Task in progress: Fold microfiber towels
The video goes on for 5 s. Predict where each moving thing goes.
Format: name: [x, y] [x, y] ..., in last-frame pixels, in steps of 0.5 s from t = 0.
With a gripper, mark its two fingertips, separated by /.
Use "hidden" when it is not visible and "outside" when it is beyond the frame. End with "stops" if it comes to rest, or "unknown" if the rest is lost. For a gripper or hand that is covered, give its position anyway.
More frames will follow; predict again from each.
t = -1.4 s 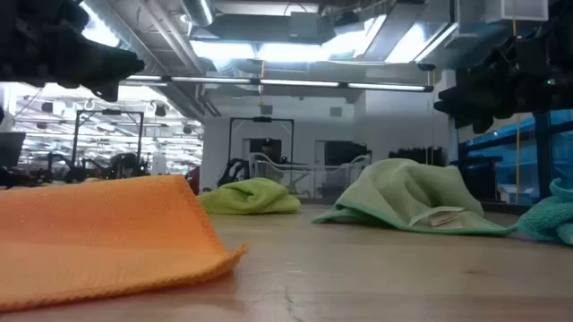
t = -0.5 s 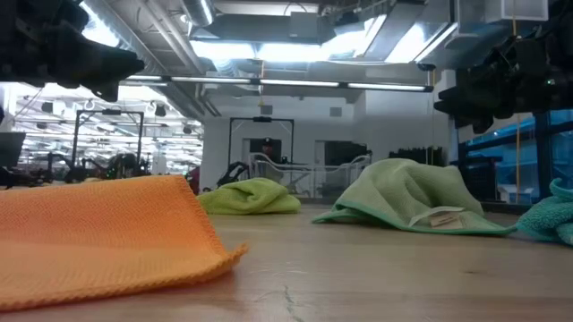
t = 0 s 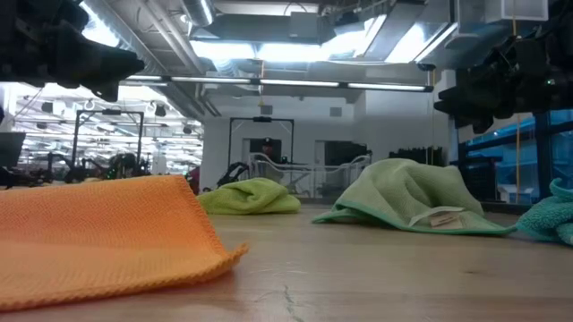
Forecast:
robot's right gripper: [437, 97]/[432, 106] [437, 96]/[432, 105] [436, 91]/[432, 102] [436, 89]/[432, 98] [436, 93]/[432, 103] [437, 96]/[432, 106] [437, 97]/[432, 106] [437, 92]/[433, 105] [435, 75]/[430, 95] [435, 75]/[430, 98] [435, 95]/[431, 116]

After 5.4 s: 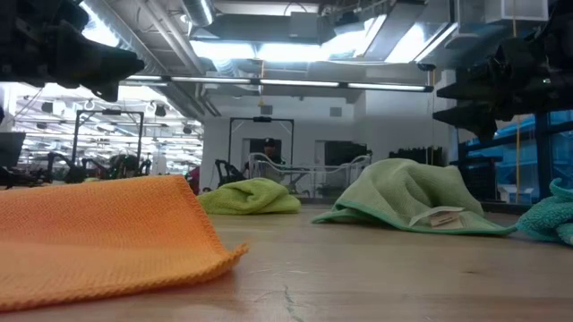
robot's left gripper: [141, 67]/[134, 61] [141, 65]/[135, 60] [141, 65]/[135, 59] [141, 43]/[135, 38] [141, 44]/[135, 38] [141, 46]/[135, 40] [141, 66]/[134, 60] [148, 72]/[144, 68] [151, 77]/[149, 74] stops
robot's right gripper: [435, 95]/[431, 116] [435, 95]/[431, 116] [435, 95]/[431, 115] outside/[451, 25] outside/[409, 32] [346, 32]/[324, 57] [314, 102]/[274, 113] [225, 84]/[197, 93] [277, 128]/[194, 99] [297, 223]/[184, 183] [207, 294]/[123, 247]

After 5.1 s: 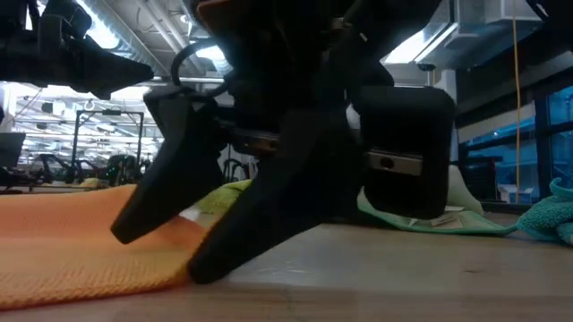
orange microfiber towel: [95, 241] [91, 227] [97, 209] [130, 190] [172, 181] [181, 181] [184, 181] [184, 181] [184, 181] [193, 184] [191, 175]
robot's left gripper: [151, 77]/[149, 74] [151, 77]/[149, 74] [151, 77]/[149, 73] [139, 38]/[132, 28] [150, 40]/[142, 30] [201, 51]/[193, 41] [245, 131]/[243, 129] [273, 161]/[273, 162] [273, 176]/[277, 172] [281, 223]/[285, 230] [294, 236]/[297, 240]
robot's right gripper: [195, 275]/[130, 240] [188, 251]/[174, 245] [171, 210]/[170, 209] [235, 94]/[235, 95] [258, 83]/[258, 83] [263, 89]/[263, 89] [269, 93]/[269, 93] [271, 94]/[271, 94] [271, 94]/[271, 94] [272, 94]/[272, 94] [278, 98]/[278, 98]

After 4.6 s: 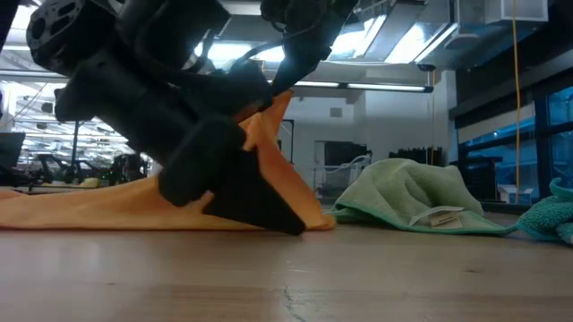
orange microfiber towel: [195, 185] [190, 173] [184, 160] [179, 148] [201, 123] [224, 98] [236, 86] [222, 82] [219, 99] [203, 110] [188, 121]
lime green microfiber towel: hidden hidden hidden [252, 196] [267, 197] [282, 198] [288, 199] [288, 199] [288, 199] hidden hidden
robot's left gripper: [294, 225]/[300, 233] [292, 240]/[293, 241] [237, 153]/[237, 153] [202, 55]/[202, 55] outside outside outside outside outside outside outside
robot's right gripper: [272, 94]/[272, 94] [284, 101]/[284, 101] [301, 110]/[301, 110] [285, 62]/[285, 62] [296, 24]/[296, 25] outside outside outside outside outside outside

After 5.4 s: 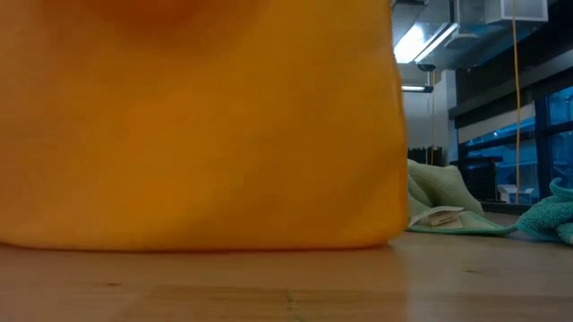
orange microfiber towel: [197, 127] [210, 132] [255, 157] [242, 174] [228, 179] [222, 190] [215, 201] [219, 246] stops
robot's left gripper: outside outside outside outside outside [23, 66]/[23, 66] [69, 82]/[67, 82] [95, 100]/[84, 102] [82, 106]/[70, 108] stops
robot's right gripper: outside outside outside outside [303, 14]/[304, 16] [304, 80]/[304, 80] [287, 95]/[291, 96] [310, 107]/[324, 106] [355, 90]/[360, 92] [379, 140]/[374, 126] [392, 244]/[376, 212]

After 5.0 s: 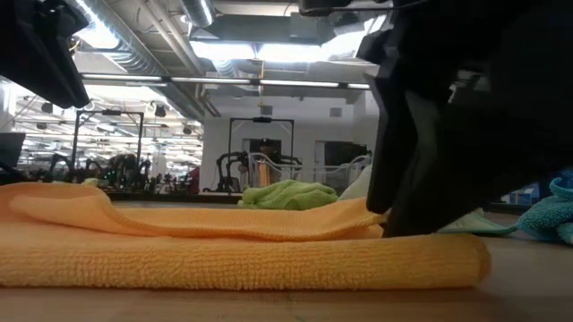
orange microfiber towel: [219, 246] [219, 246] [219, 246] [223, 235] [224, 233] [224, 233] [224, 232] [224, 223] [221, 181] [235, 153] [255, 148]
robot's left gripper: [83, 105]/[72, 105] [84, 103]/[72, 103] [84, 103]/[72, 103] [84, 103]/[72, 103] [71, 176]/[63, 179] [69, 190]/[61, 192] [84, 191]/[83, 192] [64, 157]/[63, 157] outside outside outside
robot's right gripper: [392, 244]/[376, 212] [361, 234]/[352, 206] [360, 226]/[359, 217] [320, 157]/[320, 157] [320, 152]/[320, 152] [323, 157]/[323, 156] [323, 157]/[323, 156] [316, 126]/[316, 126] outside outside outside

